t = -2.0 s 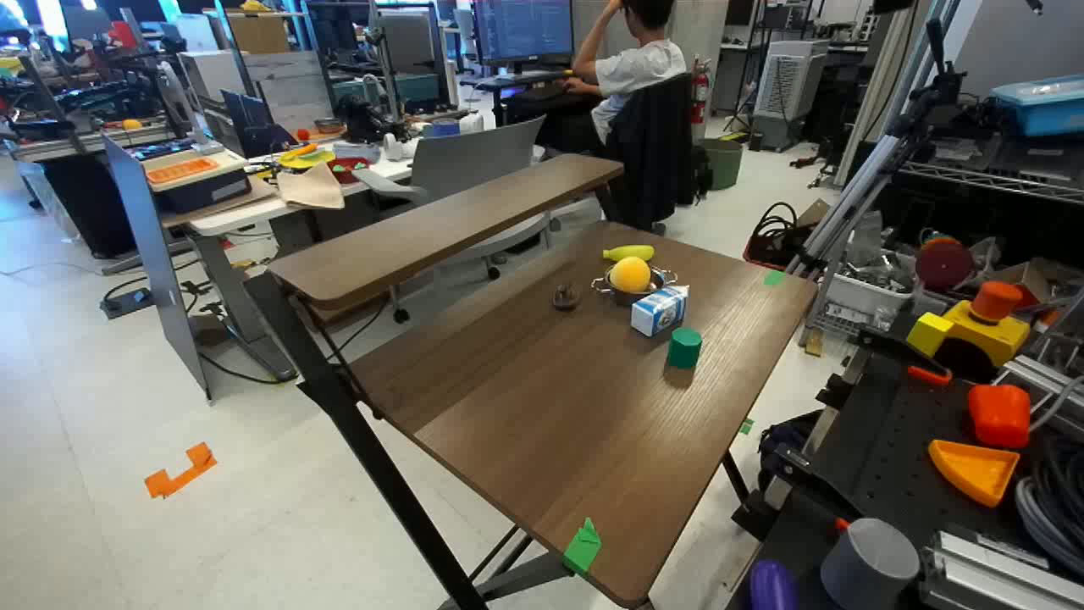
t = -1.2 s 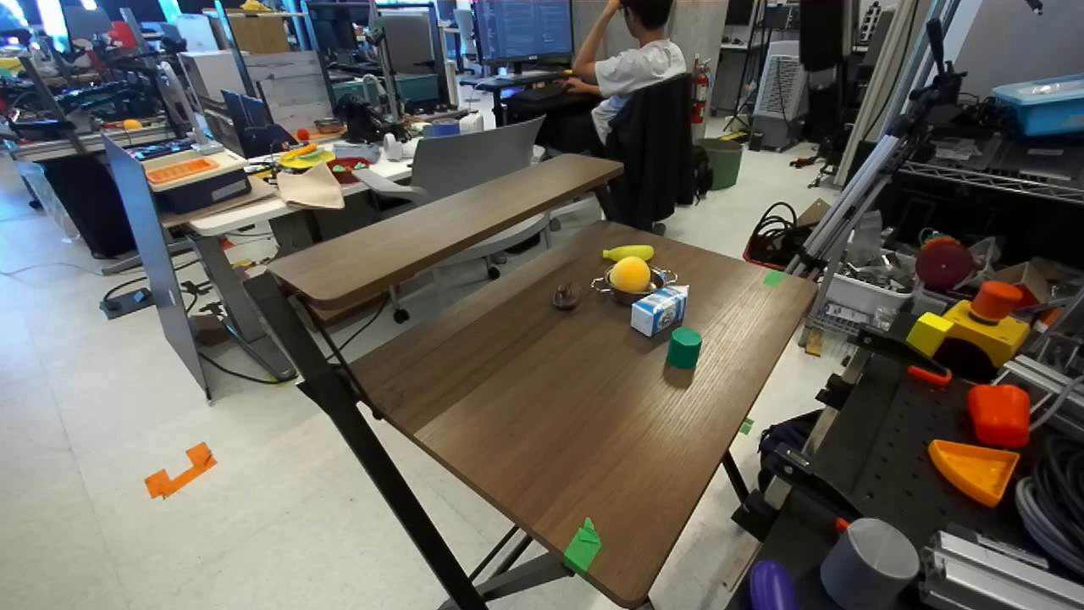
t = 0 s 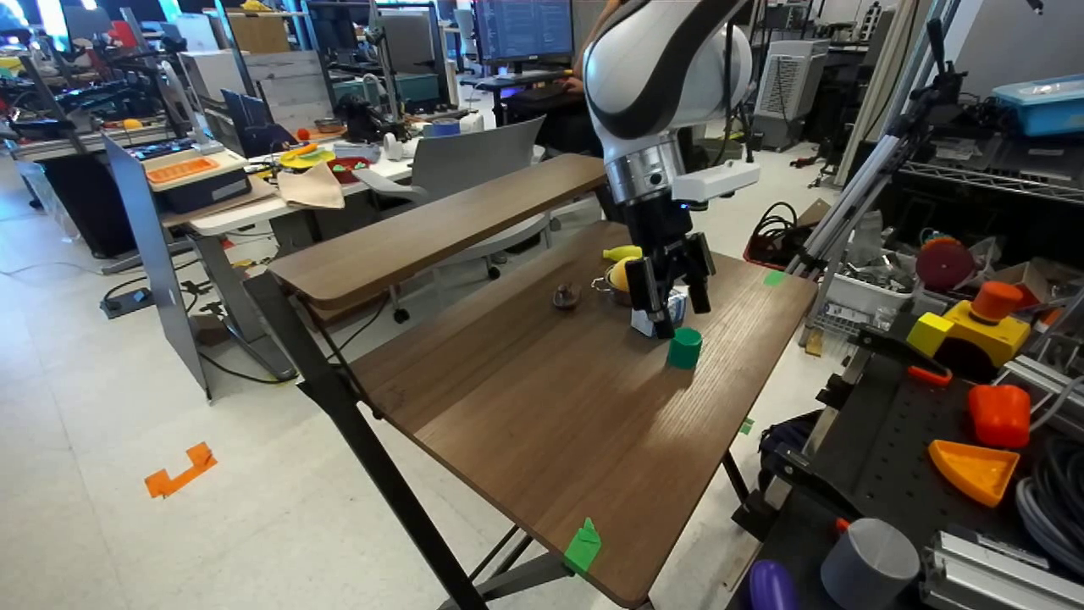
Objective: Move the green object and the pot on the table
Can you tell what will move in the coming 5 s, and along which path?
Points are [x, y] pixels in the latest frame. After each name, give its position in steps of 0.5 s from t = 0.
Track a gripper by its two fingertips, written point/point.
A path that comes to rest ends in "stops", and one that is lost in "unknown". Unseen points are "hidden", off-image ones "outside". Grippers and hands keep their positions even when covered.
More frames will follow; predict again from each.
green cylinder: [683, 347] [682, 348] [674, 354] [633, 335] [592, 316] [576, 322] [578, 344] stops
gripper: [703, 312]/[671, 337] [698, 340]/[661, 366] [689, 352]/[669, 364] [663, 343]/[644, 355] [606, 322]/[586, 334] [583, 307]/[562, 319] [593, 341]/[573, 354] [599, 338]/[561, 362] [591, 321]/[545, 348] [588, 289]/[540, 313] [607, 254]/[555, 273]

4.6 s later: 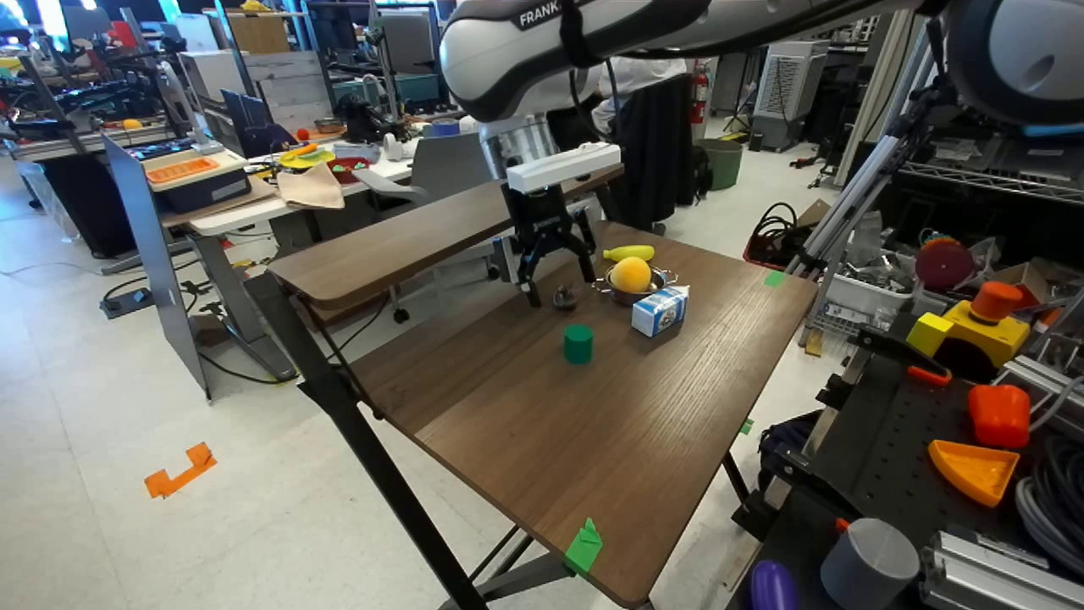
small silver pot: [633, 285] [633, 285] [633, 285] [633, 285] [631, 285] [631, 282] [632, 276] [639, 273] [650, 282] [654, 310] [652, 337]
orange ball: [630, 274] [630, 274] [630, 274] [630, 274] [622, 274] [617, 270] [615, 260] [621, 258] [630, 270] [636, 301] [637, 333]
gripper: [591, 282]/[542, 305] [612, 249]/[559, 267] [641, 248]/[587, 262] [665, 263]/[611, 272] [647, 286]/[602, 288] [627, 290]/[605, 290] [620, 280]/[605, 280] [626, 281]/[610, 282] [642, 291]/[625, 296] [650, 327]/[635, 338] [654, 353]/[641, 367]

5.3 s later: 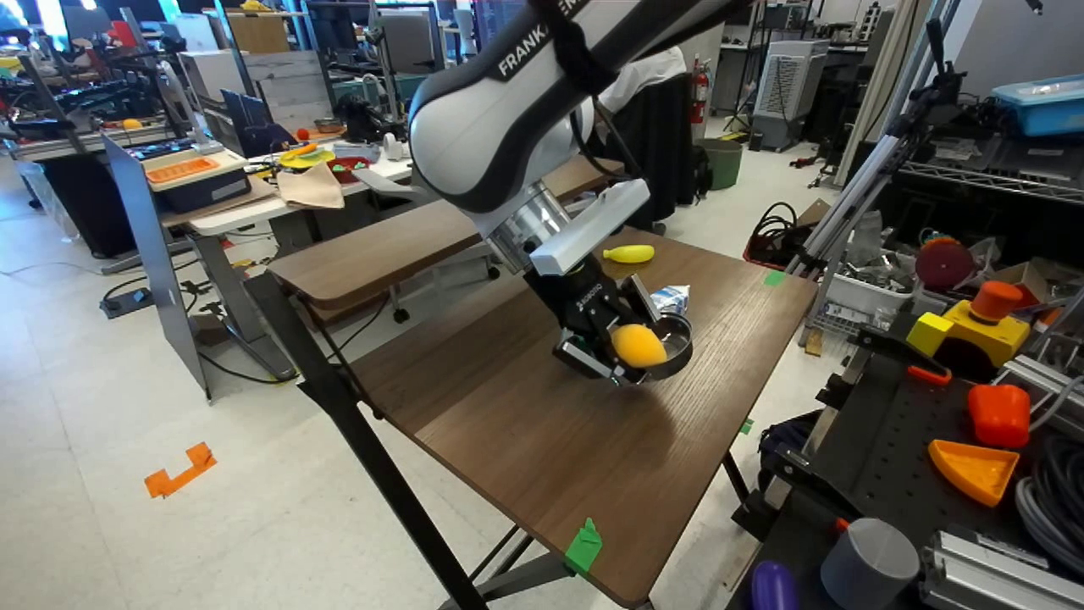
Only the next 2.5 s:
small silver pot: [650, 347] [646, 371] [623, 364] [616, 368] stops
orange ball: [637, 346] [636, 371] [616, 364] stops
gripper: [654, 366]/[643, 381] [651, 389]/[642, 405] [630, 382]/[620, 398] [629, 368]/[608, 404] [622, 341]/[594, 387] [628, 305]/[599, 345]

